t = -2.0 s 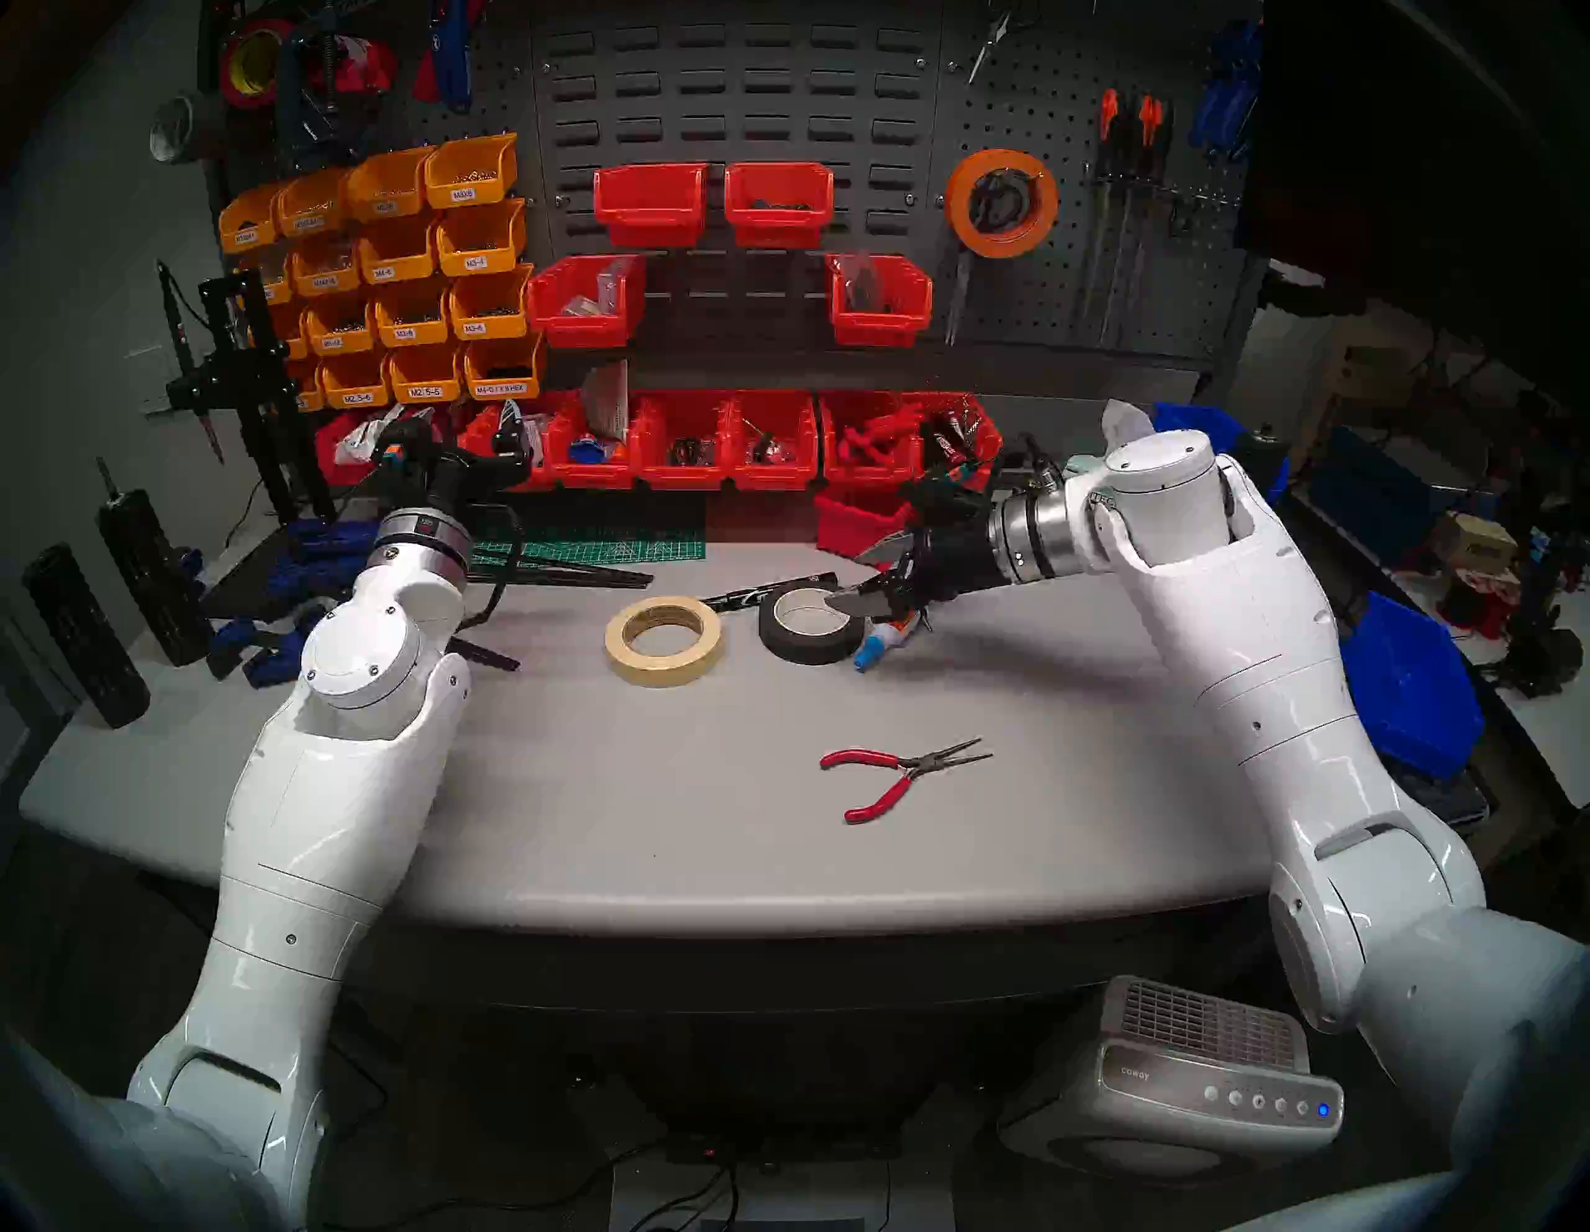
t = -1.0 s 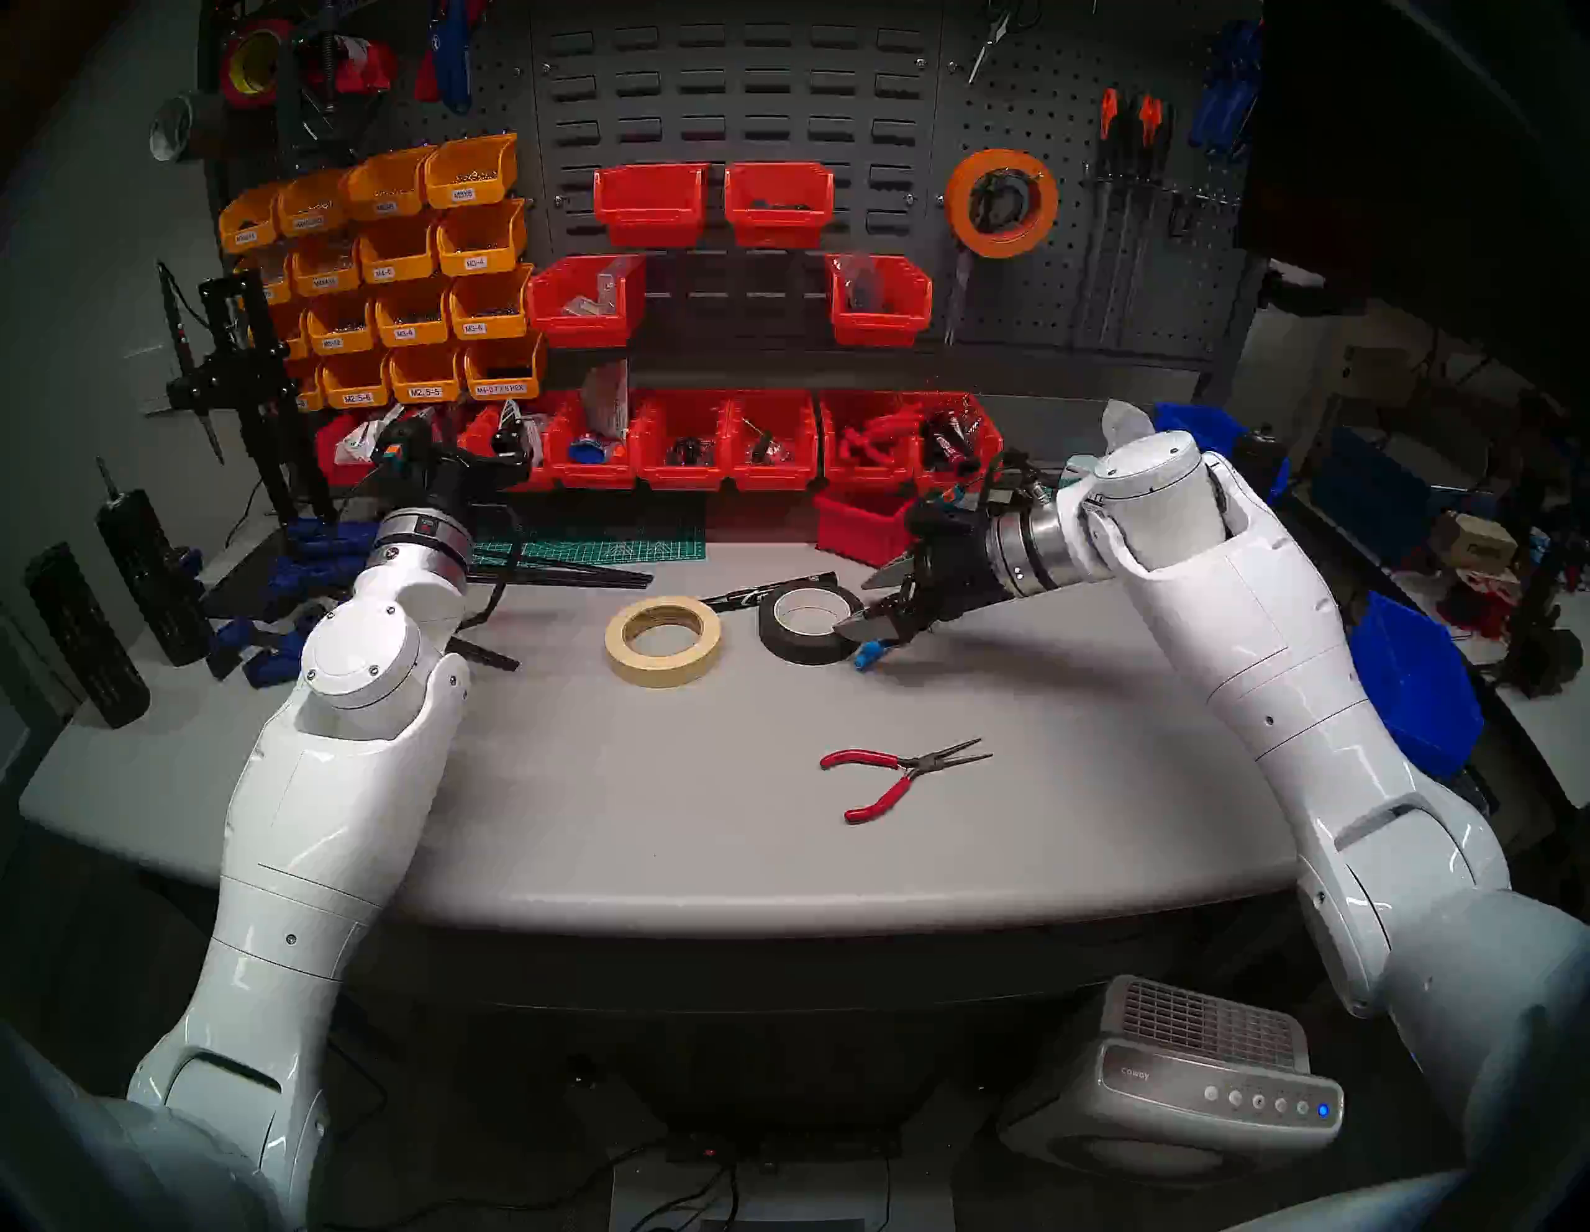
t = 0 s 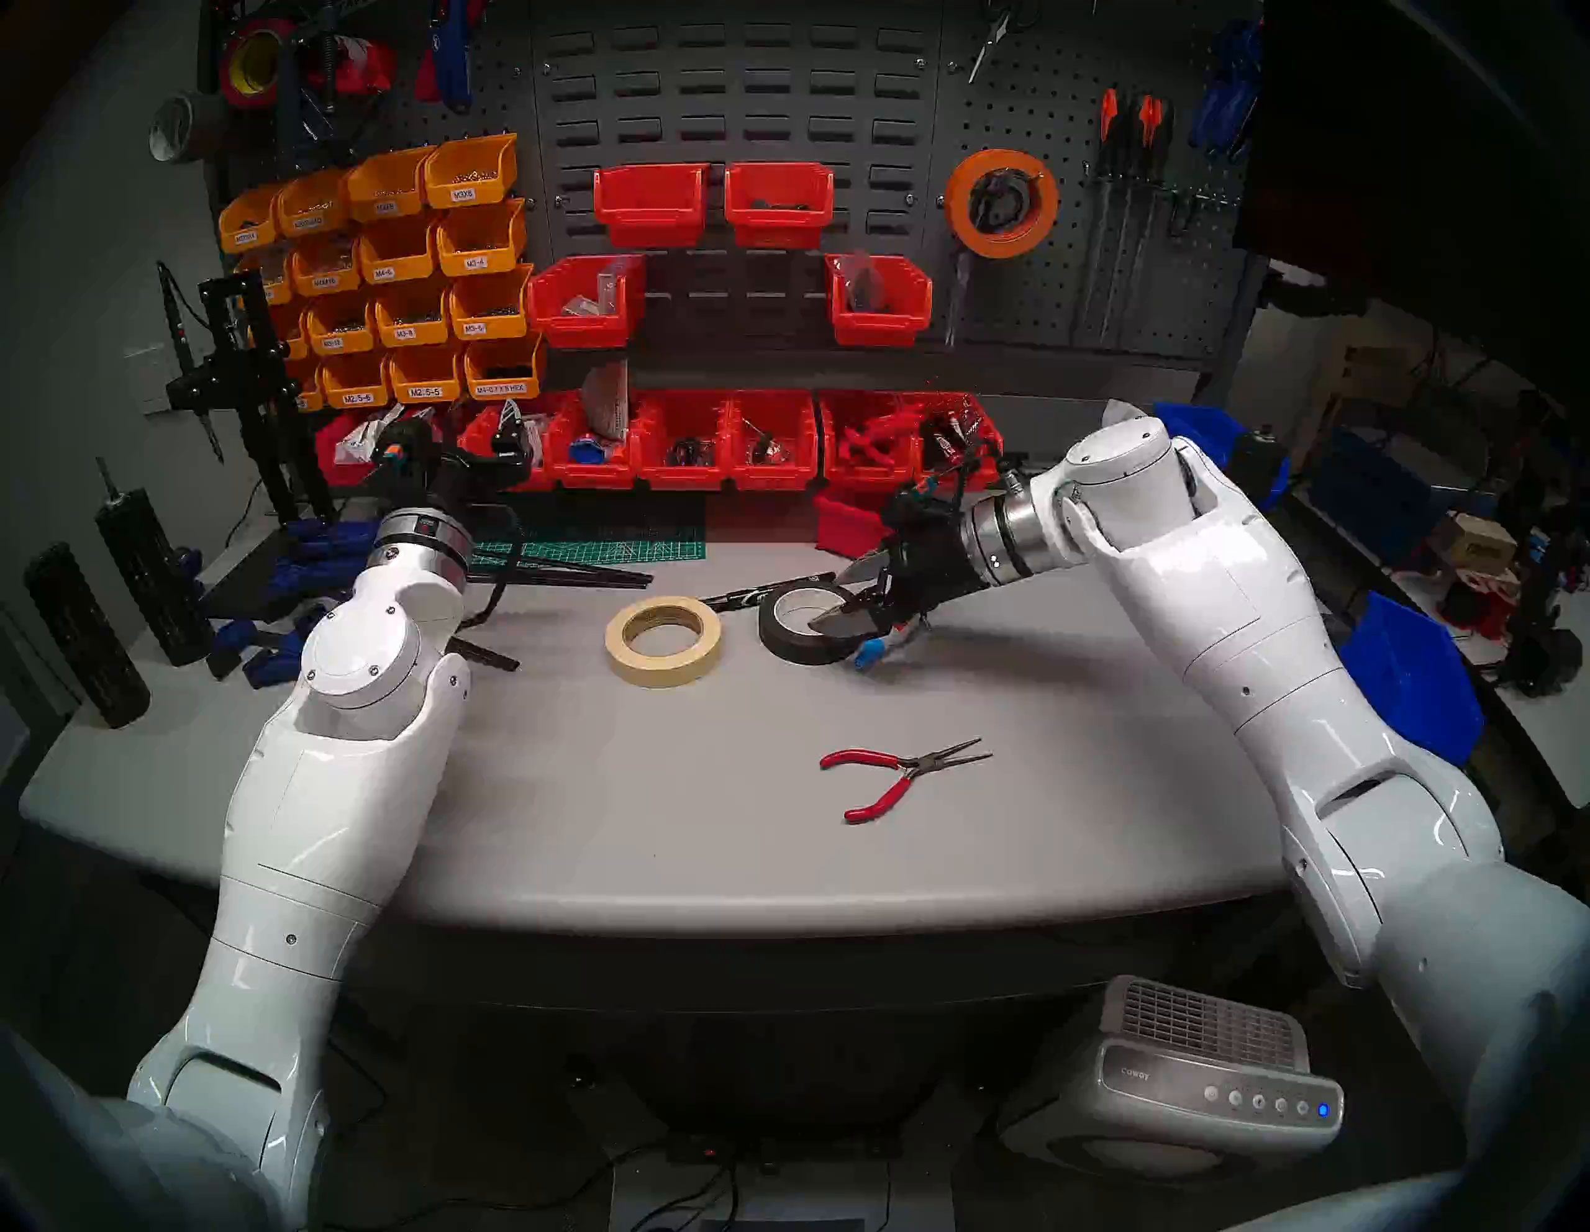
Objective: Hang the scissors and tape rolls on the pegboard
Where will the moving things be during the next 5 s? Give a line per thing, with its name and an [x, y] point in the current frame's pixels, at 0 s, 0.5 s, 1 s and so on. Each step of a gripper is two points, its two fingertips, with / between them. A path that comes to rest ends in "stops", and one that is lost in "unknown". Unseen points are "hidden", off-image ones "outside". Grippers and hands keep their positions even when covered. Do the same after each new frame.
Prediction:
black marker pen: [770, 591] [770, 591] [770, 591] [770, 591] [770, 591] [770, 591] [770, 591] [770, 591] [760, 596] [758, 564] [778, 544]

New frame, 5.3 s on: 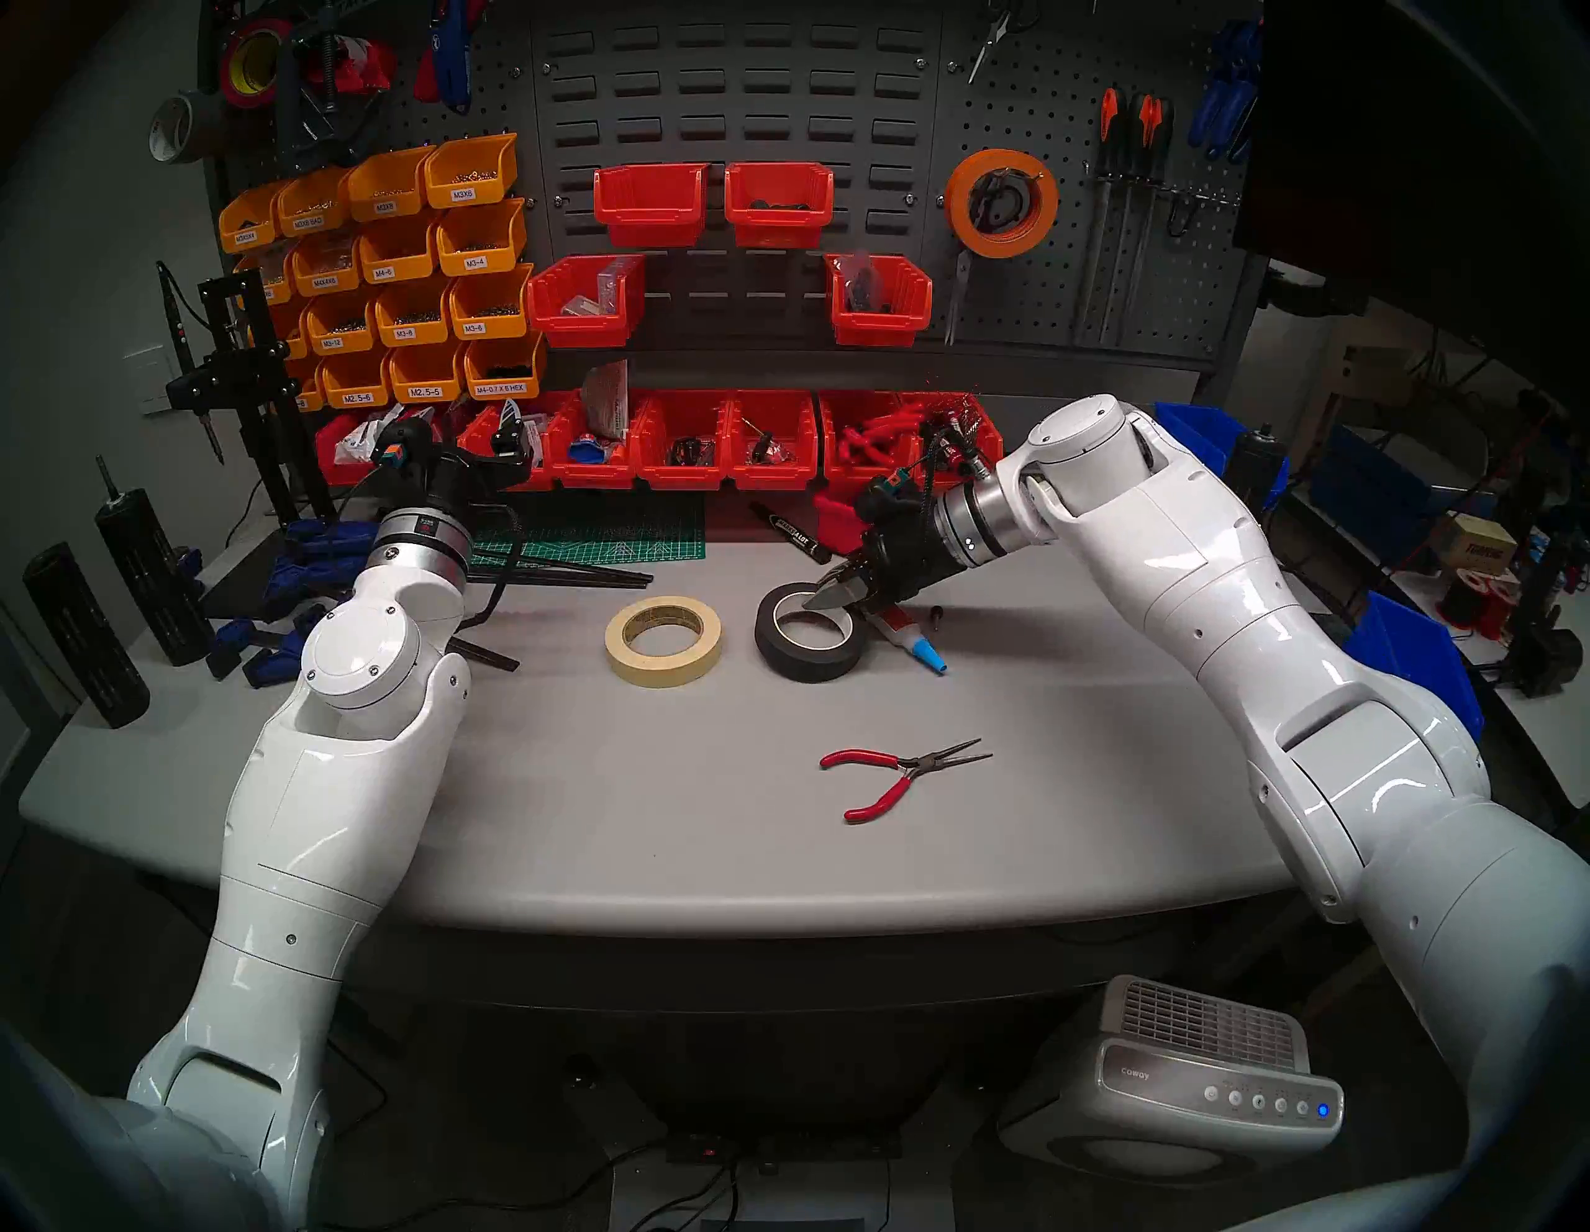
black tape roll: [810, 631] [805, 621] [800, 581] [805, 533] [818, 469] [834, 423] [851, 401] [908, 316] [965, 248] [1016, 201] [1046, 182]
robot's right gripper: [842, 590]/[841, 593] [844, 582]/[843, 586] [846, 552]/[845, 555] [854, 520]/[852, 523] [874, 458]/[872, 461] [899, 412]/[896, 415] [907, 404]/[904, 407] [967, 333]/[964, 335] [1026, 277]/[1022, 278] [1078, 226]/[1074, 227] [1111, 206]/[1107, 206]

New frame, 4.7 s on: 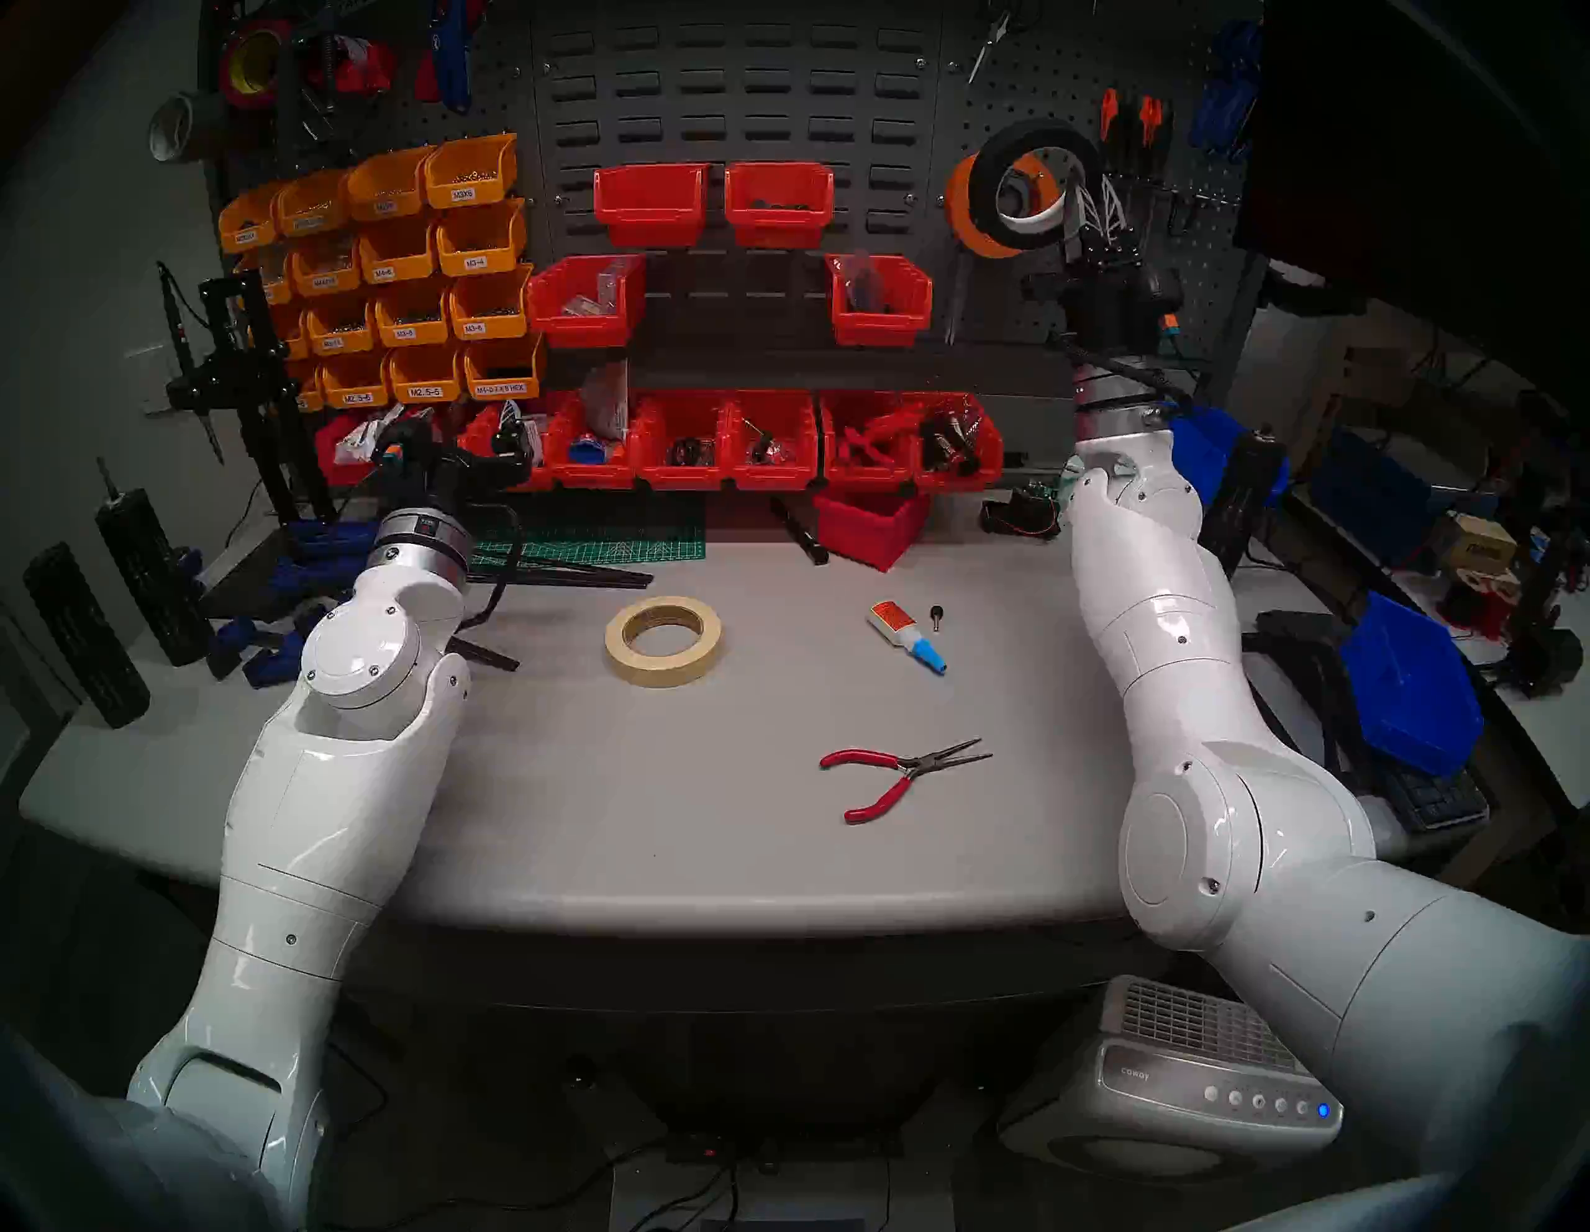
black tape roll: [1036, 184] [1053, 181] [1038, 179] [1024, 179] [1013, 179] [1019, 181] [1029, 189] [1023, 197] [1015, 201] [1004, 201] [1002, 201]
robot's right gripper: [1094, 215]/[1090, 215] [1113, 209]/[1108, 209] [1099, 205]/[1095, 204] [1081, 200]/[1077, 200] [1070, 197]/[1066, 197] [1068, 200]/[1064, 200] [1085, 210]/[1081, 210] [1075, 221]/[1071, 220] [1067, 224]/[1063, 223] [1052, 221]/[1049, 221] [1050, 218]/[1046, 217]

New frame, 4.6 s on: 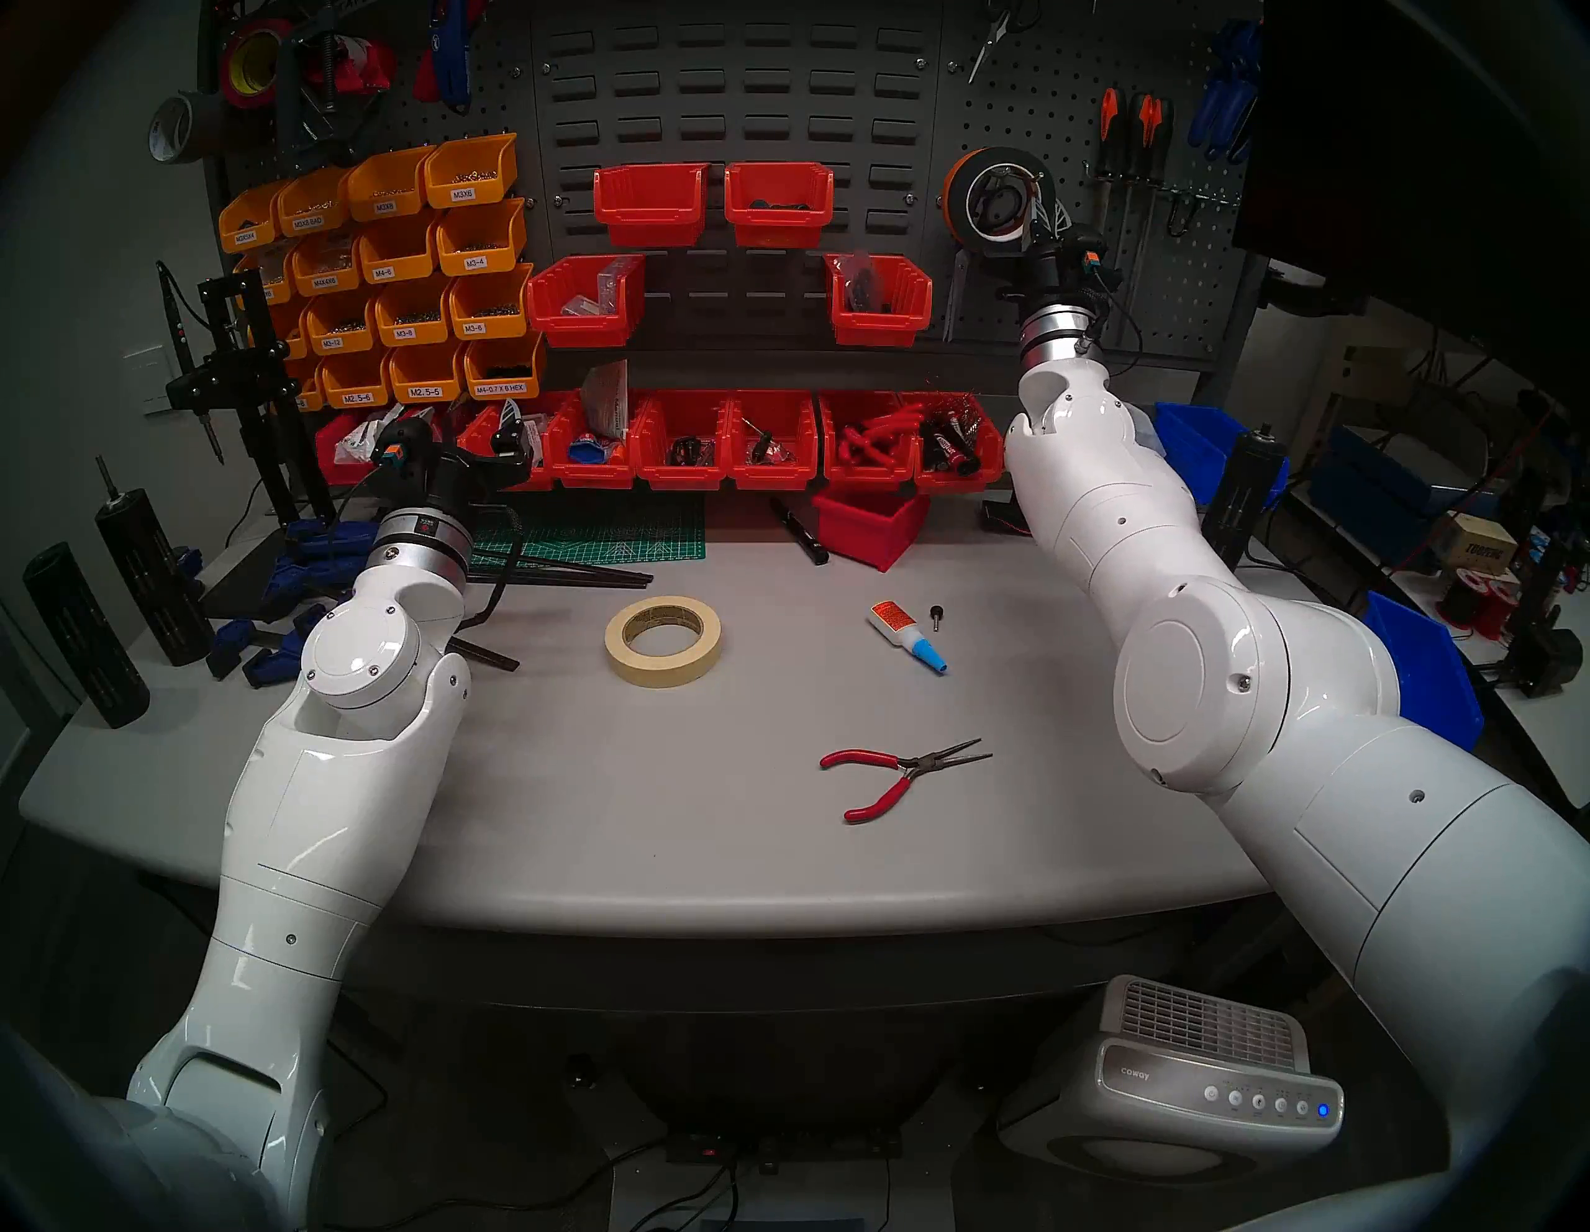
robot's right gripper: [1052, 220]/[1048, 220] [1050, 218]/[1046, 218] [1070, 223]/[1018, 219] [1076, 225]/[1003, 223] [1087, 209]/[1013, 203] [1085, 223]/[1011, 218] [1077, 260]/[1003, 256] [1081, 251]/[1002, 251] [1068, 267]/[986, 271] [1037, 335]/[955, 344] [1032, 363]/[951, 373]

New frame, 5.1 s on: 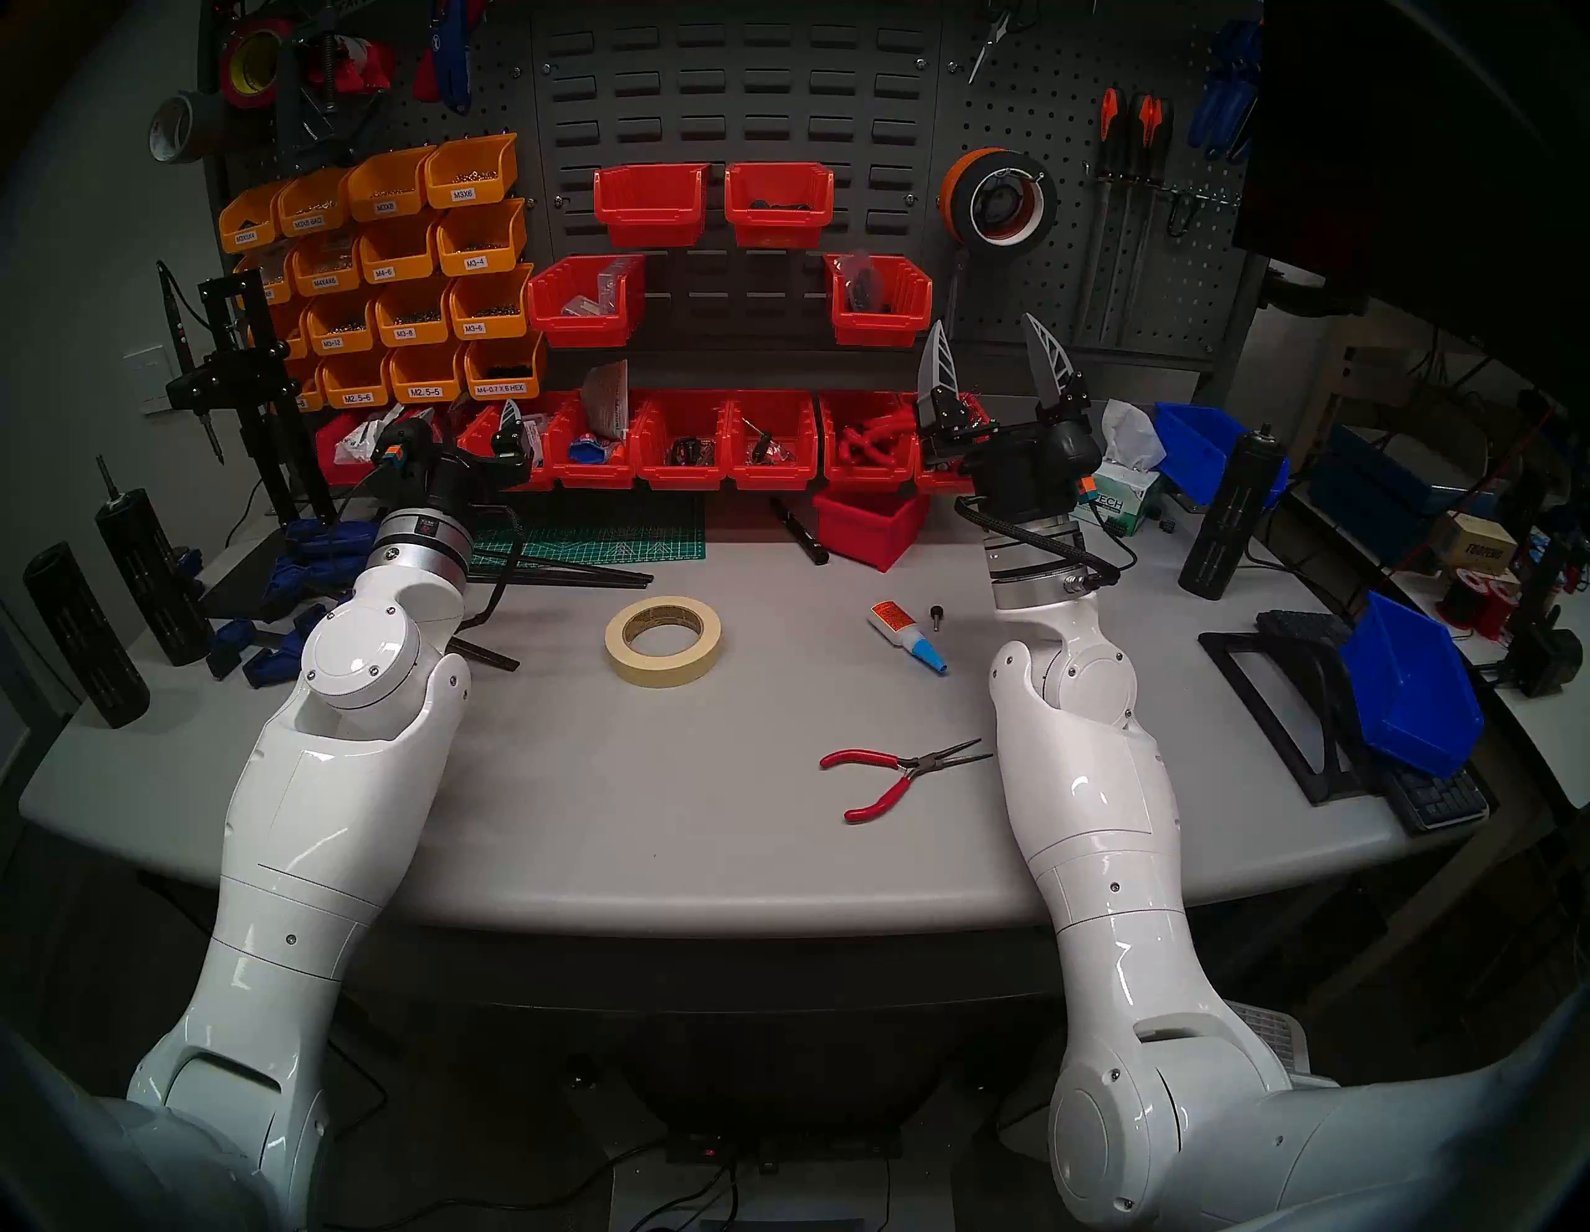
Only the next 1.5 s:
robot's right gripper: [1034, 364]/[952, 374] [1034, 386]/[956, 394] [1037, 400]/[959, 405] unknown

